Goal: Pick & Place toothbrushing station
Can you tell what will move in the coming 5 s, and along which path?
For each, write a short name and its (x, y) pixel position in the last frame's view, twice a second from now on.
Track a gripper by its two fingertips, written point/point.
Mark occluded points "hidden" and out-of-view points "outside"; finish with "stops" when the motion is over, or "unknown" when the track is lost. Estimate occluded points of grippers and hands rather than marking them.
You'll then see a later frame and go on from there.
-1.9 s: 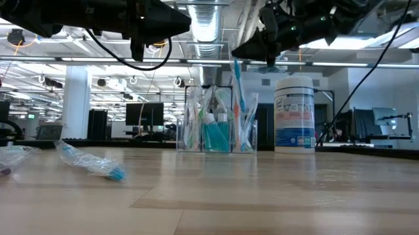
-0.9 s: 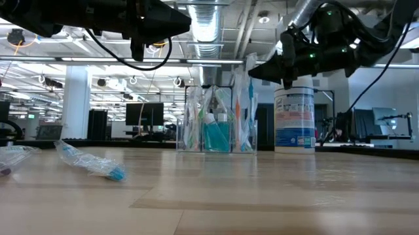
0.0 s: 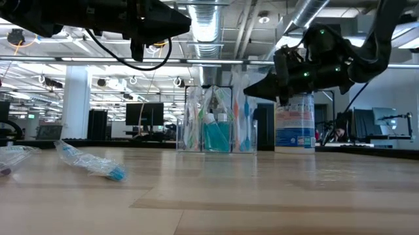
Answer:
robot's left gripper: (190, 27)/(191, 22) (190, 27)/(191, 22) (190, 27)/(191, 23) (181, 30)/(181, 25) (147, 37)/(144, 31) (70, 52)/(63, 43) outside outside outside (40, 42)/(40, 42) (29, 97)/(28, 97)
robot's right gripper: (243, 92)/(243, 92) (242, 95)/(243, 96) (242, 87)/(245, 92) (251, 74)/(253, 80) (258, 65)/(259, 71) (259, 62)/(259, 68) stops

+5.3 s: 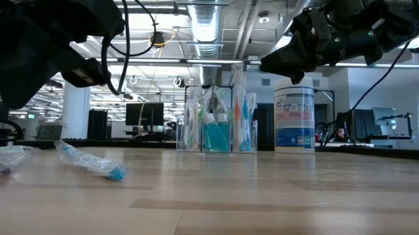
wrapped purple toothbrush: (7, 162) (7, 162) (7, 162) (6, 163) (9, 164) (28, 134) (71, 73) (131, 21) (168, 18) (189, 25) (191, 27)
robot's left gripper: (9, 107)/(8, 107) (10, 129)/outside (2, 138)/outside (2, 146)/outside outside outside (100, 59)/(100, 58) (166, 15)/(166, 14) (193, 12)/(193, 11) (214, 23)/(214, 21) (217, 24)/(217, 22)
robot's right gripper: (260, 62)/(259, 68) (260, 62)/(259, 68) (260, 63)/(259, 69) (260, 63)/(259, 69) (260, 63)/(259, 69) (260, 63)/(259, 69) (262, 58)/(260, 64) (260, 37)/(257, 43) (263, 11)/(260, 14) (239, 4)/(237, 3) (204, 6)/(204, 1)

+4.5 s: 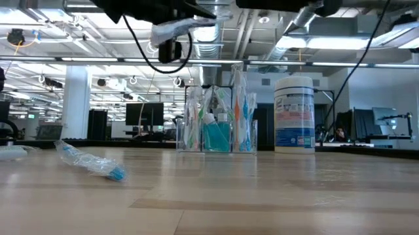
wrapped purple toothbrush: (189, 25) (191, 27) (190, 27) (188, 25) (186, 20) (184, 10) (197, 8) (221, 10) (241, 13) (247, 19) (249, 28)
robot's left gripper: (214, 23)/(214, 21) (217, 24)/(217, 22) (217, 20)/(217, 18) (217, 21)/(217, 19) (217, 17)/(217, 15) (217, 20)/(217, 16) (217, 14)/(217, 6) outside outside (183, 11)/(181, 3) (181, 9)/(179, 1)
robot's right gripper: (239, 4)/(237, 3) (204, 6)/(204, 1) (192, 29)/(190, 11) (193, 42)/(190, 25) (189, 35)/(187, 22) (187, 22)/(187, 20) (189, 8)/(189, 7) outside outside (231, 5)/(231, 5) (241, 13)/(241, 14)

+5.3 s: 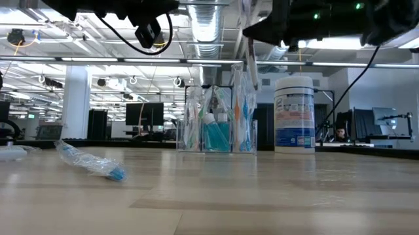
wrapped purple toothbrush: (249, 42) (242, 61) (238, 84) (236, 103) (236, 108) (236, 108) (239, 109) stops
robot's left gripper: (178, 3)/outside outside outside outside outside outside outside outside (151, 0)/outside (106, 33)/(99, 24) (71, 112)/(64, 107)
robot's right gripper: (244, 32)/(244, 32) (238, 57)/(239, 57) (235, 73)/(235, 73) (232, 92)/(233, 92) (232, 99)/(234, 100) (232, 95)/(234, 97) (239, 86)/(241, 88) (247, 76)/(252, 80) (252, 58)/(257, 64) stops

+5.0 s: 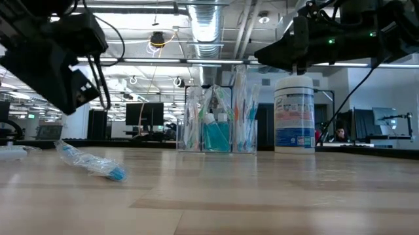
wrapped blue toothbrush: (90, 162) (90, 162) (90, 162) (89, 162) (90, 162) (97, 160) (92, 162) (92, 162) (93, 162) (96, 162) (111, 153)
robot's left gripper: (71, 112)/(64, 107) (73, 128)/(65, 124) (68, 143)/(54, 139) (74, 143)/(61, 141) (72, 154)/(59, 154) (82, 150)/(72, 150) (76, 157)/(76, 157) (75, 156)/(75, 156) (80, 156)/(71, 156) (88, 150)/(86, 150) (96, 144)/(95, 144)

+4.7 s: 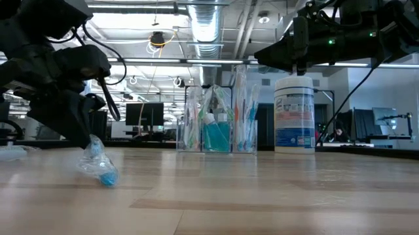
wrapped blue toothbrush: (99, 162) (119, 148) (152, 111) (188, 68) (206, 39) (227, 16) (230, 27) (227, 27) (225, 27) (223, 26) (222, 19)
robot's left gripper: (90, 147)/(90, 147) (118, 125)/(118, 125) (164, 62)/(164, 62) (190, 10)/(190, 10) outside outside outside outside outside outside outside
robot's right gripper: (254, 57)/(257, 61) (254, 56)/(257, 61) (253, 51)/(254, 57) (248, 45)/(248, 54) (248, 40)/(246, 49) (245, 27)/(243, 37) (227, 36)/(226, 45) (226, 35)/(226, 41) (226, 36)/(226, 36) (226, 34)/(226, 34) (226, 25)/(226, 25)

